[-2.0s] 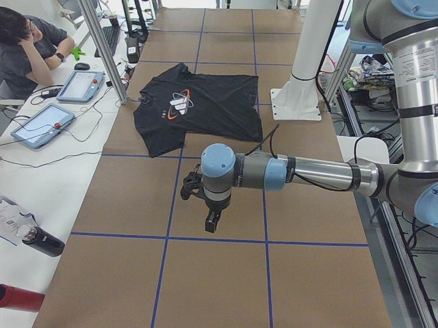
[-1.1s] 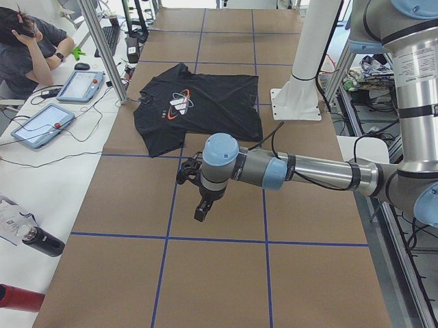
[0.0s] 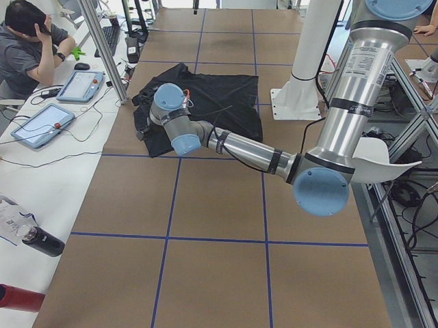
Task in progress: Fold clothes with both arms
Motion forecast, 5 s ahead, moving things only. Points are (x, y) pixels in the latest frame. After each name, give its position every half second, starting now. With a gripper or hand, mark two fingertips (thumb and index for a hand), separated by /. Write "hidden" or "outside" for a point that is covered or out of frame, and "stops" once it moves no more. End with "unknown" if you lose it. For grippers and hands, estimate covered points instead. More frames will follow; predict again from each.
hand on the left: (36, 25)/(45, 18) (36, 25)/(45, 19) (36, 24)/(45, 19) (34, 24)/(44, 18) (31, 23)/(42, 17) (30, 24)/(40, 17) (29, 24)/(38, 16) (29, 24)/(37, 16) (30, 24)/(36, 15) (33, 25)/(37, 16) (38, 27)/(42, 19)
robot's left gripper: (144, 138)/(162, 126) (151, 132)/(167, 121) stops
robot's right gripper: (196, 14)/(195, 9) (183, 41)/(185, 35) (179, 55)/(182, 50) (178, 63)/(181, 58) (179, 66)/(182, 61) (180, 66)/(182, 63) (180, 63)/(180, 63) (174, 60)/(174, 60) (169, 63)/(169, 63) (168, 72)/(168, 72) (165, 77)/(166, 77)

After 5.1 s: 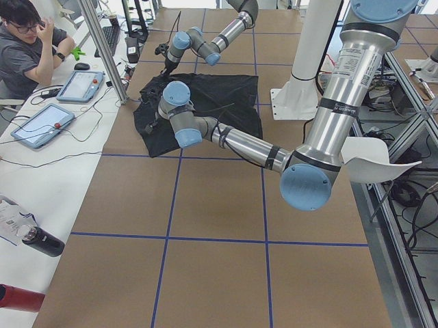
hand on the left: (38, 27)/(42, 19) (43, 28)/(48, 22) (49, 29)/(54, 24) (50, 25)/(56, 21) (48, 15)/(54, 10) (37, 18)/(42, 13) (28, 24)/(31, 18) (25, 29)/(29, 20) stops
robot's left gripper: (152, 131)/(168, 120) (152, 132)/(168, 120) (151, 138)/(162, 125) (148, 153)/(156, 140) (149, 157)/(155, 145) (150, 157)/(154, 149) (151, 157)/(153, 152) (152, 153)/(152, 153) (153, 140)/(153, 140) (157, 122)/(157, 122) (164, 109)/(164, 109)
robot's right gripper: (165, 78)/(166, 77) (162, 81)/(169, 75) (163, 69)/(170, 61) (175, 52)/(179, 44) (185, 41)/(186, 33) stops

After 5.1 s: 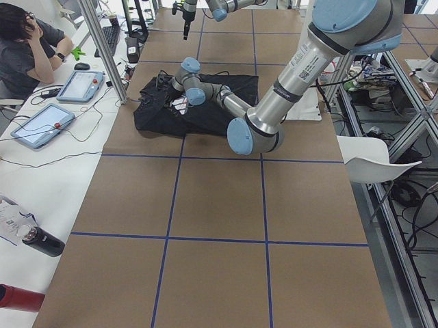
hand on the left: (28, 29)/(28, 18) (27, 29)/(27, 18) (27, 29)/(26, 18) (25, 29)/(26, 19) (23, 29)/(26, 19) (23, 29)/(27, 19) (41, 38)/(45, 33) (66, 51)/(71, 53) stops
hand on the right: (43, 64)/(40, 69) (43, 64)/(40, 69) (43, 64)/(40, 69) (43, 64)/(40, 69) (43, 64)/(40, 69) (43, 64)/(40, 69) (49, 65)/(46, 70) (58, 66)/(56, 72) stops
robot's left gripper: (164, 108)/(164, 108) (165, 103)/(165, 103) (166, 103)/(167, 101) (173, 104)/(179, 93) (194, 105)/(201, 93) (218, 126)/(225, 113) (244, 141)/(247, 127) (255, 140)/(256, 129) (256, 140)/(256, 134) (256, 135)/(256, 135) (257, 128)/(257, 127)
robot's right gripper: (186, 39)/(188, 31) (186, 39)/(188, 31) (186, 40)/(188, 31) (190, 42)/(193, 35) (212, 52)/(215, 45) (238, 59)/(240, 53) (243, 58)/(245, 52) stops

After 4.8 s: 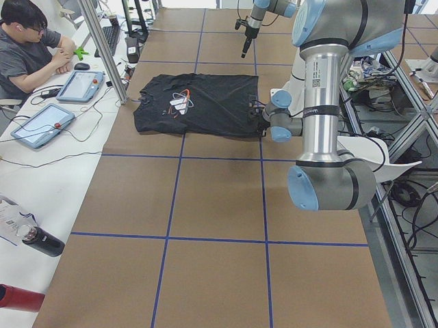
robot's left gripper: (257, 131)/(257, 131) (257, 125)/(257, 125) (255, 124)/(255, 124) (254, 124)/(254, 124) (255, 124)/(255, 124) (255, 124)/(255, 124) (255, 124)/(255, 124) (255, 124)/(255, 124) (255, 123)/(255, 123) (255, 123)/(255, 123) (256, 119)/(256, 119)
robot's right gripper: (243, 57)/(246, 51) (244, 63)/(247, 57) (250, 73)/(253, 67) (255, 77)/(256, 73) (257, 77)/(258, 74) (258, 78)/(259, 75) (259, 78)/(259, 75) (258, 78)/(258, 75) (258, 79)/(258, 76) (257, 78)/(257, 77) (254, 72)/(254, 72)

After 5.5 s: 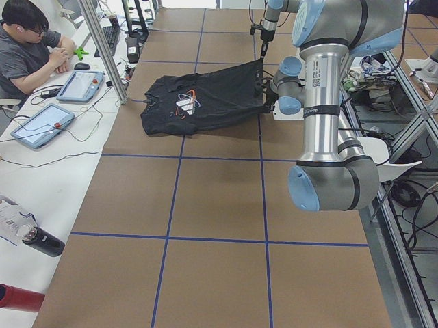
black t-shirt: (205, 100) (222, 98) (232, 96) (224, 97) (216, 97) (210, 97) (209, 98) (209, 99) (208, 99) stops
robot's left gripper: (266, 106)/(266, 106) (294, 93)/(294, 92) (284, 92)/(284, 92) (243, 96)/(243, 96) (208, 92)/(208, 91) (188, 99)/(188, 98) (179, 109)/(179, 109) (175, 120)/(176, 120) (175, 122)/(175, 122) (174, 122)/(174, 122) (173, 122)/(176, 116)
robot's right gripper: (263, 61)/(263, 60) (288, 42)/(288, 42) (274, 43)/(274, 43) (243, 50)/(243, 50) (220, 43)/(220, 43) (206, 43)/(206, 42) (195, 53)/(195, 53) (193, 59)/(193, 58) (193, 59)/(193, 59) (192, 58)/(192, 58) (189, 59)/(193, 55)

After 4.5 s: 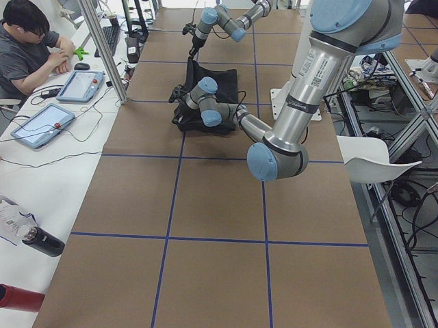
black t-shirt: (208, 100) (207, 102) (207, 102) (207, 102) (207, 103) (207, 103) (206, 104) (203, 107) (193, 114) (184, 120) (176, 124)
robot's left gripper: (174, 122)/(174, 122) (173, 122)/(176, 116) (184, 126)/(192, 113) (210, 127)/(217, 113) (227, 130)/(230, 118) (230, 131)/(233, 121) (232, 124)/(232, 123) (216, 131)/(216, 130) (162, 145)/(163, 144) (135, 144)/(137, 143) (136, 145)/(146, 136)
robot's right gripper: (192, 58)/(192, 58) (189, 59)/(193, 55) (189, 56)/(194, 49) (190, 54)/(195, 47) (190, 54)/(195, 47) (190, 54)/(195, 47) (190, 54)/(195, 47) (190, 54)/(195, 47) (191, 55)/(196, 48) (191, 56)/(196, 49) (185, 67)/(191, 61)

